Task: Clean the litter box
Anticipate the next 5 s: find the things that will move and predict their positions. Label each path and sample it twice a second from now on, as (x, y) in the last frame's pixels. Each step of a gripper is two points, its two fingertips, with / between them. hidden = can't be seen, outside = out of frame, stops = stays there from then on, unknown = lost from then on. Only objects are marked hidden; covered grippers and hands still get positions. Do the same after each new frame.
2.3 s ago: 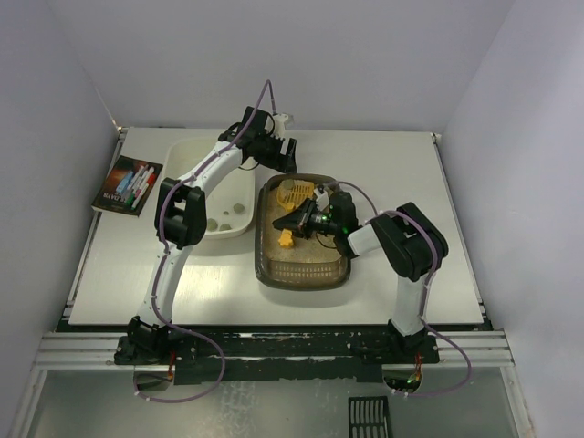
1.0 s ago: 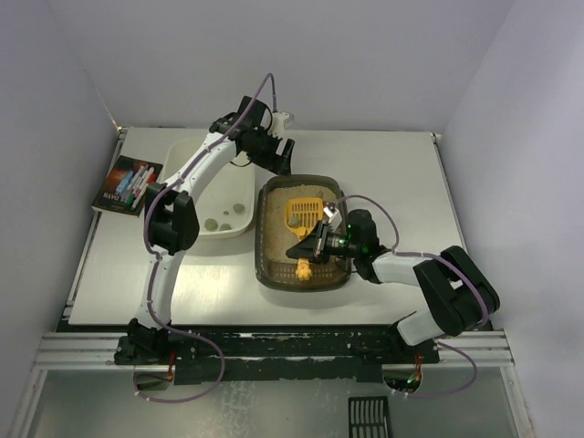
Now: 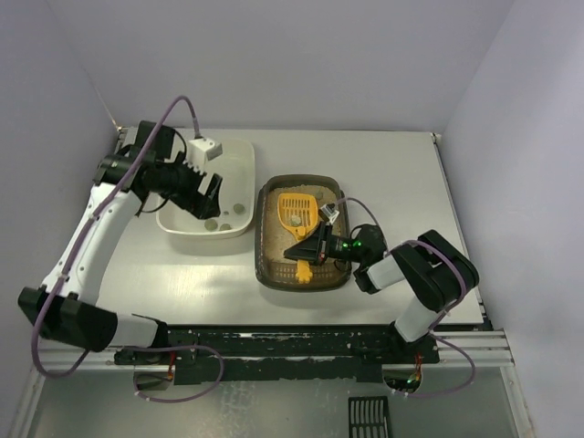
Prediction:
yellow litter scoop: (298, 224) (299, 227) (299, 230) (303, 223) (304, 213) (310, 208) (313, 206) (304, 210) (301, 206) (295, 182) (260, 174)
grey-green litter clump: (295, 220) (296, 223) (297, 226) (301, 216) (303, 207) (308, 204) (314, 203) (307, 206) (293, 203) (290, 179) (253, 171)
left gripper: (201, 216)/(216, 216) (192, 222)/(206, 220) (182, 228)/(196, 224) (179, 230)/(192, 226) (181, 230)/(193, 226) (181, 230)/(193, 226) (181, 230)/(193, 226) (181, 230)/(193, 226) (181, 230)/(193, 226) (181, 230)/(193, 226) (159, 222)/(172, 220)
right gripper: (284, 252)/(286, 256) (284, 255)/(286, 260) (285, 258)/(287, 263) (287, 254)/(290, 258) (288, 245)/(290, 249) (293, 238)/(296, 242) (297, 236)/(300, 241) (289, 241)/(292, 246) (284, 237)/(287, 241) (277, 212)/(280, 216) (249, 205)/(253, 209)

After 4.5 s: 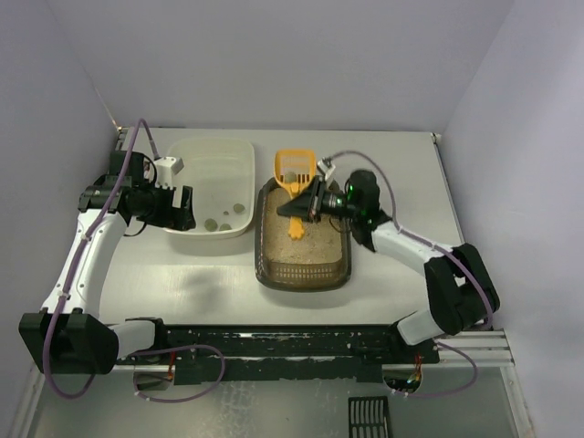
yellow litter scoop: (295, 181) (257, 174) (234, 180) (232, 193) (248, 181) (287, 183) (309, 221) (309, 244) (304, 235) (300, 226) (303, 220)
grey-green litter clump: (289, 177) (250, 171) (225, 167) hidden (189, 215) (173, 219) (173, 219) hidden hidden hidden hidden
left gripper: (181, 230)/(193, 226) (157, 221)/(171, 219) (133, 208)/(147, 206) (117, 195)/(130, 192) (117, 179)/(132, 176) (164, 155)/(177, 154) (251, 166)/(261, 167) (282, 171)/(292, 170) (293, 173)/(304, 171) (303, 174)/(316, 172) (298, 179)/(311, 177)
right gripper: (276, 210)/(279, 214) (247, 205)/(251, 209) (230, 211)/(235, 213) (235, 226)/(240, 223) (249, 218)/(255, 216) (277, 218)/(280, 222) (294, 254)/(296, 258) (293, 268)/(296, 273) (290, 253)/(291, 258) (286, 237)/(286, 243) (287, 234)/(288, 239)

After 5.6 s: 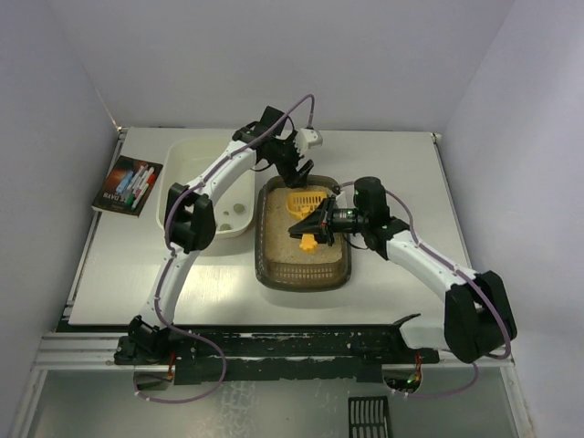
yellow litter scoop: (308, 213) (318, 216) (328, 218) (330, 223) (329, 227) (330, 226) (333, 227) (334, 222) (329, 216) (316, 212) (309, 209)
dark litter box with sand: (303, 233) (304, 232) (306, 231) (308, 232) (310, 239) (314, 253) (320, 252) (328, 245) (333, 238) stops
grey-green litter clump: hidden hidden (318, 192) (308, 192) (297, 197) (297, 209) (299, 211) (301, 207) (301, 202) hidden hidden
left gripper: (291, 185)/(304, 183) (282, 188)/(291, 185) (273, 187)/(278, 183) (265, 194)/(271, 190) (258, 207)/(266, 203) (259, 224)/(267, 219) (267, 232)/(274, 230) (272, 243)/(279, 243) (265, 197)/(278, 196) (266, 165)/(281, 166) (278, 179)/(291, 183)
right gripper: (288, 230)/(291, 236) (299, 235)/(301, 242) (308, 238)/(311, 245) (311, 241)/(314, 248) (313, 245)/(316, 251) (316, 249)/(320, 254) (324, 255)/(329, 259) (327, 252)/(332, 255) (318, 242)/(323, 247) (304, 233)/(309, 239) (297, 229)/(303, 234)

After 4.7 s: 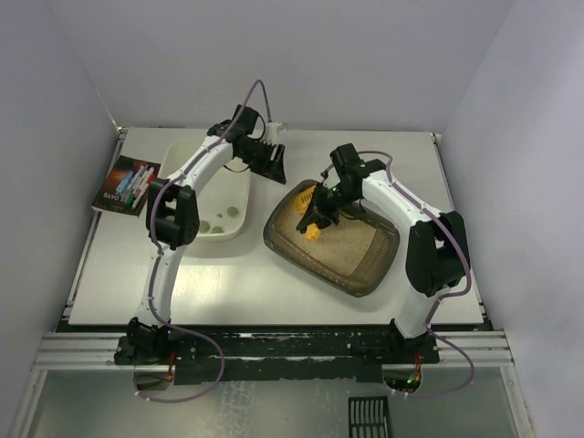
yellow litter scoop: (308, 207) (309, 212) (309, 218) (309, 223) (311, 226) (314, 230) (323, 236) (326, 242) (328, 244) (326, 240) (327, 237)
grey-green litter clump: hidden hidden hidden (301, 205) (303, 214) (305, 222) (313, 229) (316, 232) (318, 231) (317, 225) (318, 224)
left gripper: (273, 179)/(285, 183) (279, 180)/(291, 184) (281, 183)/(293, 187) (283, 186)/(294, 189) (282, 187)/(293, 191) (281, 189)/(292, 193) (280, 192)/(291, 197) (266, 187)/(278, 190) (249, 204)/(259, 209) (234, 219)/(244, 223) (230, 223)/(240, 227)
right gripper: (297, 227)/(302, 233) (297, 231)/(303, 236) (297, 236)/(303, 240) (297, 240)/(303, 245) (297, 244)/(302, 249) (298, 249)/(303, 254) (306, 260)/(311, 264) (311, 270)/(315, 274) stops

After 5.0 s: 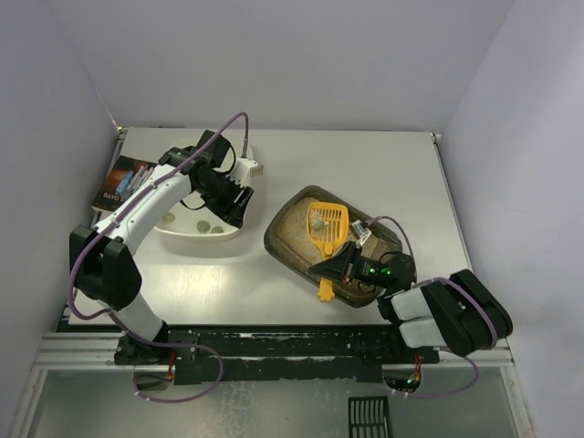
yellow litter scoop: (327, 237) (329, 235) (321, 228) (325, 229) (329, 230) (329, 235) (339, 241) (349, 226) (340, 225) (330, 216) (322, 247)
grey-green litter clump: (318, 224) (328, 238) (320, 227) (321, 225) (321, 223) (322, 226) (332, 225) (339, 213) (351, 224) (339, 214) (327, 244)
right gripper: (308, 267)/(311, 272) (308, 270)/(311, 275) (301, 254)/(303, 259) (304, 250)/(305, 256) (306, 247)/(308, 254) (306, 249)/(309, 256) (314, 263)/(317, 268) (318, 255)/(321, 260) (313, 258)/(315, 262) (306, 248)/(308, 251) (302, 275)/(305, 280)

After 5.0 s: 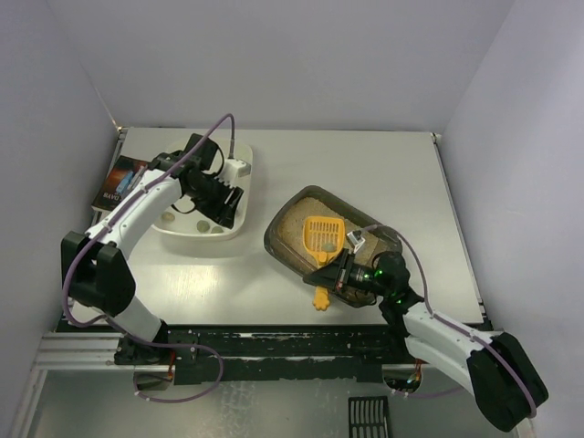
yellow litter scoop: (323, 249) (304, 204) (230, 157) (219, 172) (218, 189) (221, 192) (249, 184) (303, 202) (306, 219) (331, 202) (356, 186)
grey-green litter clump: (328, 246) (310, 202) (231, 165) hidden hidden hidden (224, 222) stops
left gripper: (221, 224)/(231, 228) (176, 180)/(189, 179) (119, 173)/(132, 167) (111, 175)/(125, 169) (105, 174)/(118, 167) (104, 173)/(117, 167) (111, 173)/(126, 166) (123, 177)/(139, 169) (135, 180)/(151, 172) (198, 190)/(213, 186) (261, 200)/(275, 200)
right gripper: (303, 277)/(306, 282) (284, 239)/(287, 242) (221, 191)/(225, 194) (215, 209)/(220, 210) (220, 231)/(226, 228) (228, 237)/(235, 234) (261, 230)/(268, 228) (312, 241)/(318, 241) (323, 253)/(329, 249) (335, 239)/(341, 239) (348, 226)/(353, 229)

